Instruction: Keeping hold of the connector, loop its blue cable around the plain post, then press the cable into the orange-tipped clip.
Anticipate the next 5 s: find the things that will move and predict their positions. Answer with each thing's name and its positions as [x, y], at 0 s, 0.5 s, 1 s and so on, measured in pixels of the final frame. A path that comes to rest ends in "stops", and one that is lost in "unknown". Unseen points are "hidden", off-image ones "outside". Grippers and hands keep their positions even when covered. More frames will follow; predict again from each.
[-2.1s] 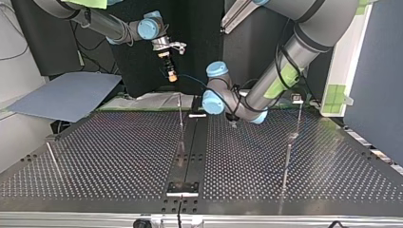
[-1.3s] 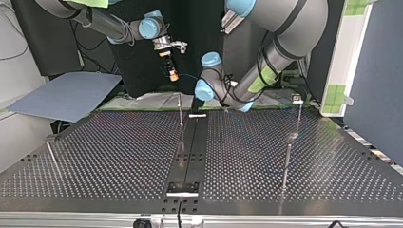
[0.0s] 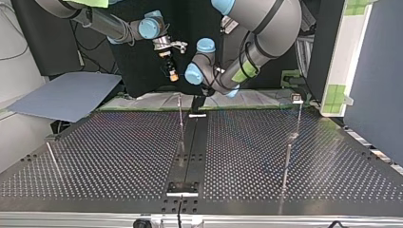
blue cable with connector: [253, 128] [253, 128] [253, 128] [253, 128] [253, 128] [251, 127] [249, 127] [246, 127] [242, 127] [239, 127] [237, 128]
robot's left gripper: [208, 92] [201, 92] [199, 91] [199, 94] [202, 94] [202, 94] [194, 92] [197, 94] [198, 96] [197, 100] [196, 106]
robot's right gripper: [175, 77] [175, 77] [174, 77] [175, 77] [175, 77] [172, 78] [165, 84] [158, 89] [151, 93] [144, 98] [139, 100]

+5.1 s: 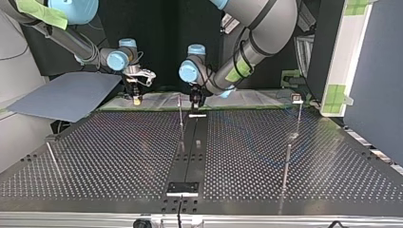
blue cable with connector: [237, 128] [236, 131] [236, 133] [235, 134] [236, 135] [236, 135] [236, 135] [236, 134] [238, 131] [241, 126] [244, 123]
robot's left gripper: [196, 107] [198, 119] [200, 120] [199, 118] [192, 106] [186, 92] [183, 90] [182, 89] [185, 81] [185, 77] [193, 74]
robot's right gripper: [138, 101] [137, 107] [137, 108] [138, 108] [139, 107] [140, 106] [140, 106] [141, 105] [141, 96] [150, 85] [156, 75]

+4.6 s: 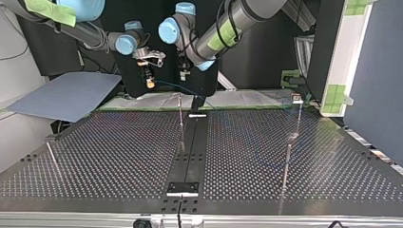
robot's left gripper: [186, 77] [195, 73] [198, 74] [201, 76] [207, 74] [209, 75] [206, 80] [199, 89] [198, 100] [203, 113] [212, 122]
robot's right gripper: [152, 83] [157, 73] [154, 70] [150, 72] [150, 70] [155, 69] [158, 70] [161, 73] [163, 74] [166, 73] [167, 73]

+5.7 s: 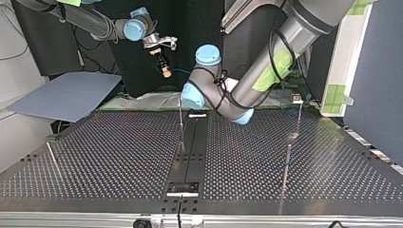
robot's left gripper: [216, 104] [216, 99] [213, 94] [213, 98] [216, 94] [216, 95] [216, 90] [216, 88] [216, 89] [217, 86] [218, 84]

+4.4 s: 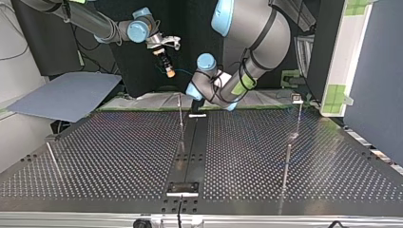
blue cable with connector: [252, 125] [253, 123] [253, 122] [253, 121] [252, 122] [249, 123] [245, 123] [242, 124] [240, 124] stops
robot's left gripper: [217, 87] [218, 84] [218, 83] [216, 83] [212, 86] [211, 88] [211, 86] [202, 86] [197, 92] [195, 96] [195, 98]
robot's right gripper: [171, 73] [171, 73] [171, 73] [171, 73] [168, 74] [163, 76] [155, 80] [149, 83] [145, 87] [143, 88] [141, 91]

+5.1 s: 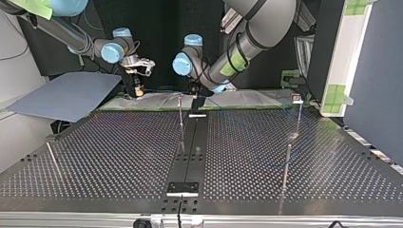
blue cable with connector: [238, 125] [237, 126] [237, 126] [236, 126] [235, 128] [232, 130] stops
robot's left gripper: [195, 98] [194, 101] [195, 104] [198, 109] [199, 116] [201, 123] [202, 125] [203, 125] [203, 125] [204, 125] [201, 123]
robot's right gripper: [140, 91] [139, 93] [137, 94] [136, 96] [133, 102] [128, 108] [127, 111] [127, 114] [128, 115] stops

